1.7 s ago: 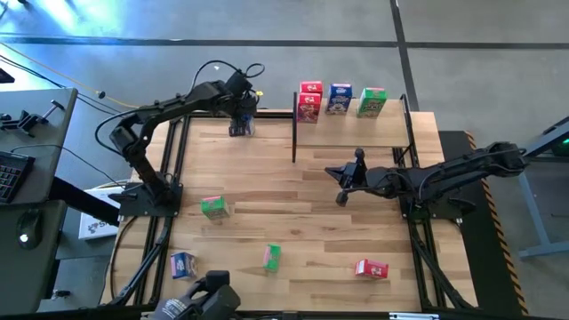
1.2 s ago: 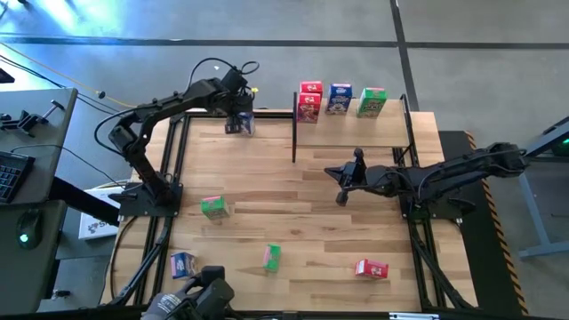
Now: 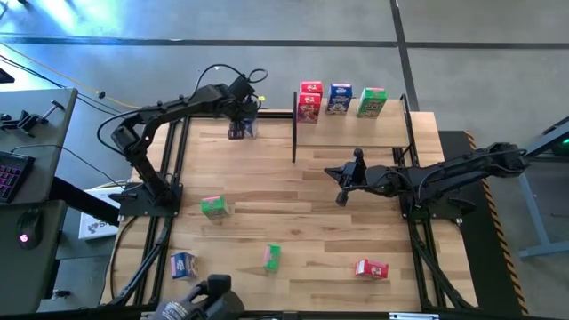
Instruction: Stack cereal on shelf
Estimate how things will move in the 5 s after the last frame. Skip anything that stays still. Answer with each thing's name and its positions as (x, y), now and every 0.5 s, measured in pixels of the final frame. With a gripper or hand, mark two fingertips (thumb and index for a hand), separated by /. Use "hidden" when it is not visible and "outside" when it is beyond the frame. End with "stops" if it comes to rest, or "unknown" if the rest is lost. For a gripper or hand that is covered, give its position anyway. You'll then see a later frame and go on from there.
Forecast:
gloved human hand: (208, 299)/(202, 284) (204, 301)/(197, 287) (206, 301)/(199, 286) (211, 300)/(204, 285) (210, 297)/(204, 282) (205, 296)/(200, 282) (204, 301)/(197, 287) (200, 302)/(194, 288) stops

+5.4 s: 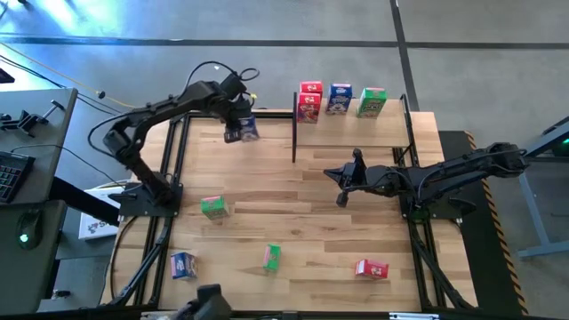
blue cereal box: (247, 128) (264, 164) (289, 184) (300, 185) (299, 183) (299, 183) (299, 183) (299, 183) (299, 183) (304, 170) (312, 149)
robot's left gripper: (240, 122)/(241, 129) (256, 159)/(256, 168) (284, 176)/(283, 185) (294, 177)/(293, 185) (295, 175)/(294, 187) (292, 168)/(291, 181) (282, 169)/(283, 178) (272, 165)/(274, 172) (266, 166)/(267, 173) stops
robot's right gripper: (324, 171)/(324, 171) (324, 171)/(324, 171) (324, 171)/(324, 171) (324, 171)/(324, 171) (323, 174)/(325, 169) (321, 181)/(325, 169) (315, 179)/(319, 165) (299, 189)/(302, 172) (296, 186)/(298, 170) (298, 185)/(300, 176) (302, 182)/(304, 174)

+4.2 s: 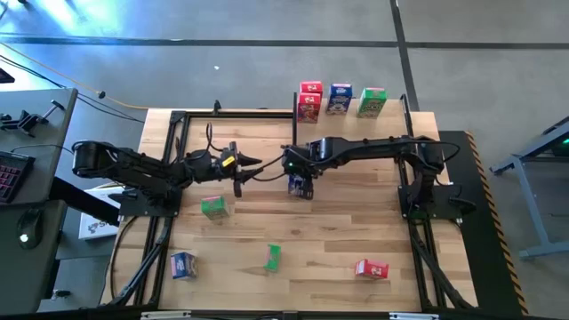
blue cereal box: (299, 183) (307, 162) (315, 140) (325, 118) (335, 110) stops
robot's right gripper: (298, 185)/(301, 171) (299, 185)/(301, 177) (308, 172)/(309, 163) (329, 121)/(330, 111) (337, 110)/(338, 101) (342, 116)/(343, 107) (343, 113)/(346, 101) (342, 109)/(346, 95) (358, 110)/(360, 107) (354, 112)/(354, 112) (355, 112)/(355, 112)

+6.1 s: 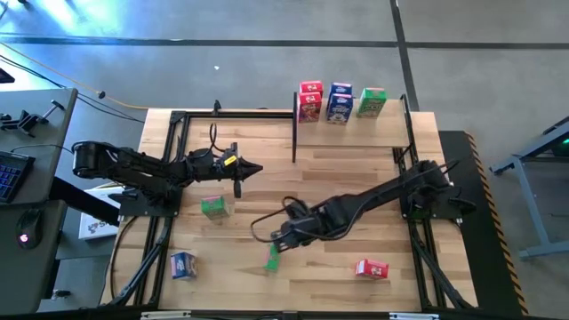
green cereal box: (272, 258) (272, 258) (272, 258) (272, 258) hidden (275, 258) (276, 254) (284, 222) (297, 170) (337, 145) (365, 118)
robot's right gripper: (288, 239)/(290, 239) (259, 254)/(277, 253) (258, 248)/(277, 248) (269, 252)/(289, 253) (261, 254)/(280, 255) (267, 255)/(282, 255) (269, 254)/(280, 254) (285, 225)/(295, 220) (300, 174)/(305, 163) (340, 147)/(344, 137) (368, 122)/(371, 111)

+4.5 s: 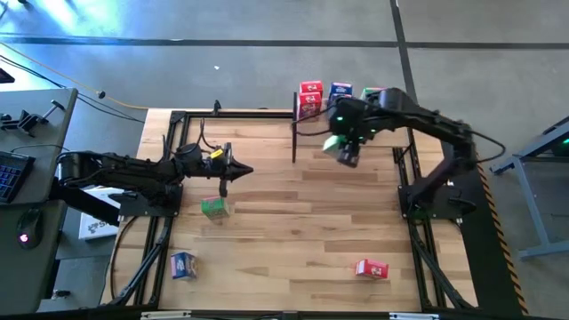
green cereal box: (337, 145) (365, 118) (369, 116) stops
robot's left gripper: (254, 170)/(254, 170) (257, 163)/(257, 163) (258, 152)/(258, 152) (257, 152)/(257, 152) (257, 152)/(257, 152) (257, 152)/(257, 152) (257, 151)/(257, 151) (257, 151)/(257, 151) (257, 151)/(257, 151) (259, 153)/(259, 153) (248, 182)/(248, 186)
robot's right gripper: (340, 147)/(344, 137) (368, 122)/(371, 111) (369, 118)/(371, 108) (371, 117)/(374, 103) (362, 113)/(369, 101) (363, 123)/(364, 123) (362, 126)/(362, 126) (364, 122)/(364, 122) (365, 121)/(365, 121) (344, 140)/(344, 140) (334, 153)/(334, 153)

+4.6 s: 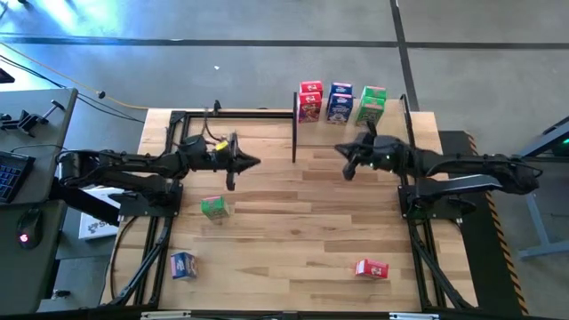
green cereal box: (215, 208) (215, 208) (215, 208) (215, 208) (225, 205) (242, 201) (264, 196) (290, 190) (295, 191) (295, 194) (294, 196)
robot's left gripper: (261, 159)/(261, 159) (238, 187)/(238, 194) (209, 196)/(214, 211) (202, 195)/(206, 210) (206, 199)/(210, 212) (222, 200)/(224, 209) (267, 181)/(267, 190) (290, 180)/(289, 188) (296, 183)/(295, 192) (299, 181)/(297, 193) (289, 172)/(288, 185)
robot's right gripper: (336, 145)/(336, 145) (333, 154)/(333, 154) (332, 156)/(332, 156) (331, 159)/(331, 159) (331, 159)/(331, 159) (330, 161)/(330, 161) (333, 165)/(333, 165) (335, 166)/(335, 166) (335, 167)/(335, 167) (334, 173)/(337, 163) (320, 183)/(323, 167)

